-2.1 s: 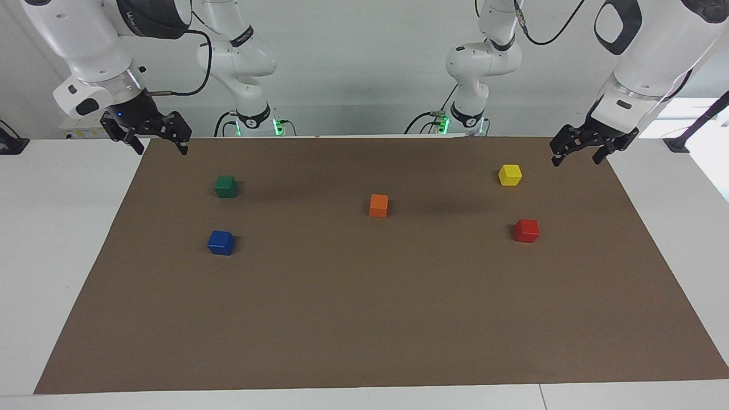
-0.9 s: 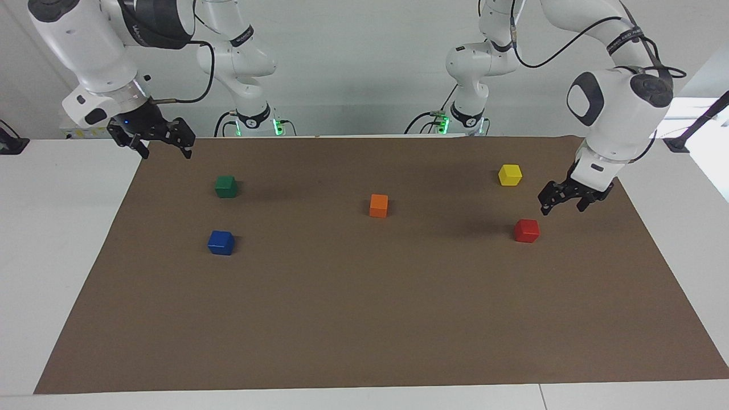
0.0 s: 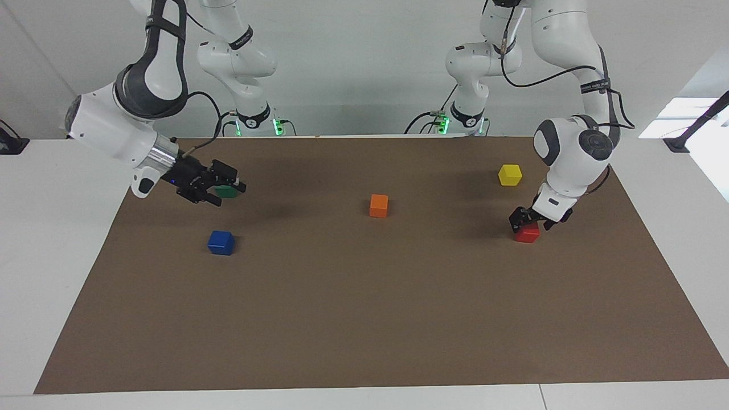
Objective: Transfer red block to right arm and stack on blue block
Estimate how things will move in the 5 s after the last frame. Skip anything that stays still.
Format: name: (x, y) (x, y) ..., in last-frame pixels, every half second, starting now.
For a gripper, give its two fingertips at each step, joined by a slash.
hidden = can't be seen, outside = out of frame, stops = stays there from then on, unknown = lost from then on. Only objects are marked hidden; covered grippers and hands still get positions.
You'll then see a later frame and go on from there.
red block: (526, 230) (526, 228) (525, 207) (460, 175) (404, 153) (371, 150) (364, 155) (364, 158) (363, 160) (366, 161) (369, 166)
robot's left gripper: (516, 232)/(545, 229) (514, 237)/(535, 235) (520, 215)/(533, 207) (463, 184)/(467, 169) (386, 174)/(386, 157) (375, 164)/(371, 148) (365, 169)/(361, 154) (364, 173)/(360, 158) (363, 174)/(359, 159) (376, 177)/(366, 152) (440, 189)/(424, 164)
robot's right gripper: (221, 203)/(244, 190) (257, 215)/(269, 195) (300, 214)/(300, 189) (332, 195)/(320, 172) (359, 176)/(340, 155) (366, 176)/(341, 162) (370, 174)/(345, 159) (376, 172)/(353, 158) (376, 169)/(361, 160) (378, 169)/(363, 159) (378, 177)/(370, 164)

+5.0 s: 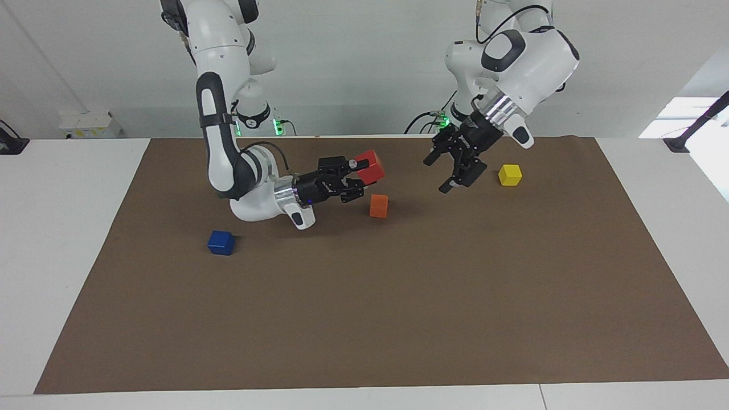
red block: (369, 166) (318, 175) (263, 186) (218, 204) (208, 221) (212, 231) (215, 238) stops
robot's left gripper: (444, 191)/(429, 165) (507, 202)/(505, 182) (525, 191)/(551, 180) (540, 186)/(575, 181) (534, 196)/(567, 193) (544, 182)/(578, 179) (542, 168)/(577, 166) (535, 167)/(571, 166) stops
robot's right gripper: (376, 178)/(368, 164) (322, 184)/(324, 168) (262, 196)/(274, 183) (207, 210)/(226, 205) (199, 227)/(220, 228) (201, 240)/(222, 240) (206, 244)/(226, 244) (201, 243)/(229, 245) (191, 234)/(226, 237) (174, 209)/(214, 207) (159, 167)/(201, 165)

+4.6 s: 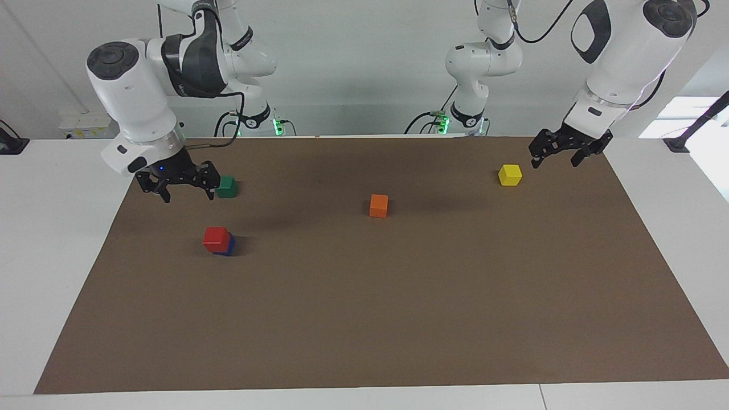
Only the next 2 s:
robot's right gripper: (170, 200)/(210, 197) (151, 159)/(194, 157) (139, 151)/(181, 149) stops

